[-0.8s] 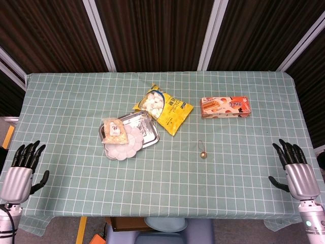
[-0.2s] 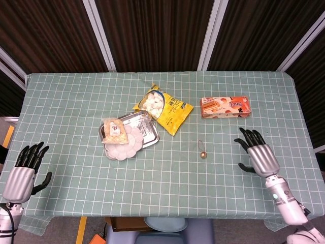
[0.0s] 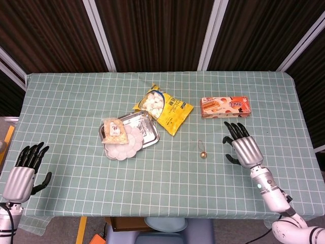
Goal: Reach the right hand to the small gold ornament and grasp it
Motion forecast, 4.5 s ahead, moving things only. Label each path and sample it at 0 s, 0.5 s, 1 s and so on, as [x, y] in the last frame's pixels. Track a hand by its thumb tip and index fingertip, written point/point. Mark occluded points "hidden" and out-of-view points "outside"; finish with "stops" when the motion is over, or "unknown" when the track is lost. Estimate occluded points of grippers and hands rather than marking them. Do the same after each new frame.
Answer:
small gold bell ornament with string loop: [203, 154] [203, 154] [203, 154] [203, 154] [202, 154] [193, 150] [198, 151] [191, 157] [197, 160] [199, 165]
right robot hand: [226, 155]/[223, 142] [209, 154]/[207, 147] [206, 155]/[204, 150] [204, 155]/[203, 151] [203, 155]/[202, 152] [195, 151]/[194, 148] [201, 152]/[200, 149] [194, 158]/[193, 155] [199, 161]/[198, 158] [201, 162]/[198, 158]

